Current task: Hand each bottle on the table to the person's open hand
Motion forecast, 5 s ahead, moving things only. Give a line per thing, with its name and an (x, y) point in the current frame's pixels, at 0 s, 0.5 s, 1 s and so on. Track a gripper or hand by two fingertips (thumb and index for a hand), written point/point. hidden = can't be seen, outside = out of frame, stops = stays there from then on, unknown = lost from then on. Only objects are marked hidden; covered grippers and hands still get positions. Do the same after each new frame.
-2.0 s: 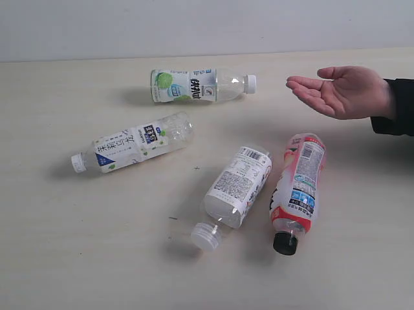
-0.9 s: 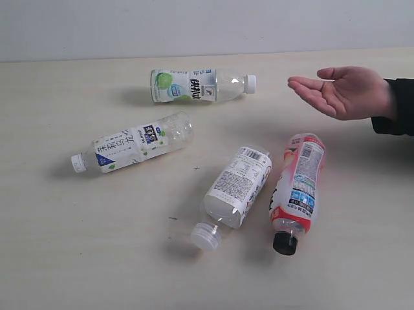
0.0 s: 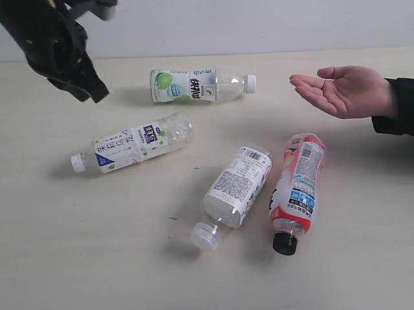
clear bottle with blue and white label: (134, 143) (134, 143) (133, 144) (128, 147) (161, 131) (249, 84) (331, 39) (359, 37) (354, 61) (348, 85) (346, 95)
person's hand: (318, 73)/(290, 77) (317, 74)/(290, 79) (315, 76)/(289, 80) (313, 79)/(286, 85) (312, 81)/(284, 87) (313, 80)/(285, 86) (315, 77)/(287, 83) (317, 77)/(290, 82) (319, 78)/(292, 84) (321, 80)/(294, 86) (322, 80)/(295, 87)
robot's left gripper: (87, 92)/(91, 96) (108, 105)/(121, 144) (115, 113)/(123, 152) (119, 138)/(124, 167) (110, 134)/(116, 162) (193, 97)/(228, 116) (337, 20)/outside (370, 89)/outside (353, 120)/(392, 94) (360, 129)/(398, 104) (362, 140)/(401, 114)

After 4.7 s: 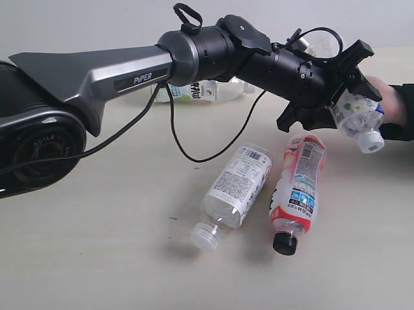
clear bottle with blue and white label: (346, 95) (347, 96) (347, 96) (345, 96) (353, 93) (365, 90) (378, 87) hidden hidden hidden hidden
person's hand: (322, 80)/(295, 87) (322, 80)/(295, 87) (322, 80)/(295, 87) (322, 80)/(295, 87) (323, 78)/(295, 84) (323, 75)/(294, 81) (342, 70)/(314, 79) outside outside (404, 19)/(362, 28) (309, 63)/(281, 61)
robot's left gripper: (361, 135)/(400, 109) (362, 139)/(401, 112) (360, 136)/(398, 110) (355, 134)/(402, 101) (356, 134)/(404, 101) (375, 122)/outside (366, 129)/outside (345, 102)/(400, 74) (292, 62)/(293, 63) (202, 141)/(202, 142) (213, 135)/(214, 135)

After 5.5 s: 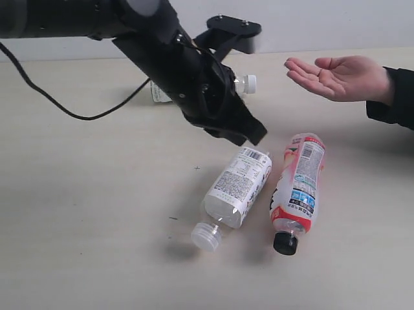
clear bottle with white text label: (234, 195) (234, 195) (234, 195) (234, 195) (234, 195) (231, 194) (249, 166) (310, 97) (362, 56) (358, 69) (352, 80)
person's hand: (315, 62)/(287, 59) (314, 65)/(288, 63) (314, 66)/(287, 64) (313, 68)/(287, 66) (313, 68)/(287, 65) (314, 67)/(288, 65) (315, 68)/(288, 66) (316, 69)/(289, 69) (315, 72)/(288, 74) (319, 77)/(289, 82) (321, 81)/(290, 88)
robot's left gripper: (247, 145)/(252, 150) (247, 106)/(293, 139) (229, 155)/(269, 189) (227, 158)/(268, 192) (224, 164)/(264, 196) (222, 169)/(260, 199) (221, 170)/(254, 192) (299, 82)/(352, 81) (361, 18)/outside (353, 75)/(392, 46) (340, 87)/(375, 61)

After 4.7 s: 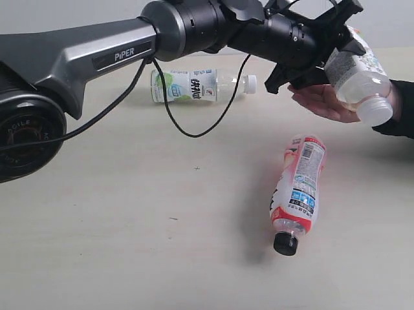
clear bottle with white text label: (356, 75) (350, 83) (345, 92) (343, 95) (340, 95) (341, 94) (350, 92) hidden hidden hidden hidden
person's hand: (320, 79)/(289, 86) (321, 82)/(290, 90) (322, 86)/(291, 94) (320, 87)/(289, 97) (317, 88)/(286, 102) (319, 86)/(286, 100) (326, 85)/(295, 97) outside outside outside outside
robot's left gripper: (346, 84)/(382, 57) (340, 91)/(377, 66) (335, 99)/(372, 78) (333, 102)/(371, 81) (326, 104)/(380, 79) (323, 103)/(379, 81) (310, 83)/(362, 63) (287, 59)/(287, 59) (257, 100)/(258, 100) (265, 118)/(266, 119) (268, 121)/(268, 121)

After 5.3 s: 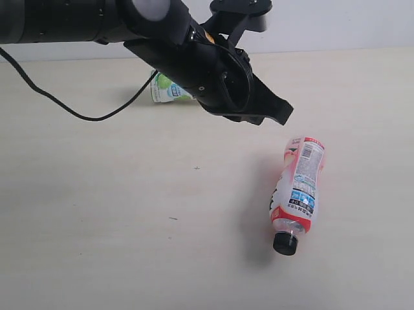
person's hand: outside outside outside outside (319, 65)/(288, 68) (319, 67)/(289, 72) (321, 69)/(293, 75) stops
robot's left gripper: (267, 124)/(268, 124) (268, 124)/(268, 124) (268, 124)/(269, 124) (268, 124)/(269, 124) (268, 124)/(269, 124) (261, 153)/(262, 153) (259, 193)/(259, 193) (304, 164)/(304, 164) (311, 181)/(313, 183) (297, 156)/(354, 193) (294, 141)/(353, 176)

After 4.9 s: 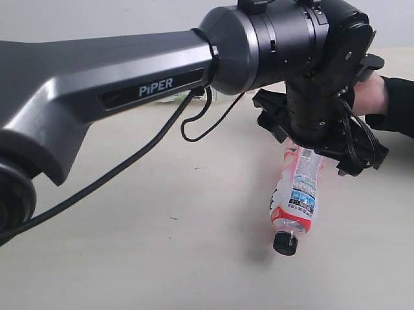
pink bottle with black cap: (298, 191) (298, 191) (296, 189) (290, 186) (285, 182) (300, 158) (335, 113) (348, 90) (339, 117) (339, 118) (339, 121)
person's hand: (323, 72)/(294, 77) (321, 72)/(293, 78) (320, 73)/(291, 79) (319, 74)/(290, 80) (319, 75)/(290, 82) (319, 79)/(291, 87) (319, 90)/(291, 100) (319, 104)/(291, 118) (322, 106)/(294, 127) stops
robot's left gripper: (294, 141)/(353, 177) (287, 158)/(342, 193) (281, 172)/(331, 205) (281, 184)/(315, 208) (274, 187)/(306, 211) (283, 160)/(319, 185) (342, 112)/(392, 121) (342, 91)/(388, 74) (343, 133)/(382, 117) (343, 133)/(382, 116) (336, 133)/(393, 111)

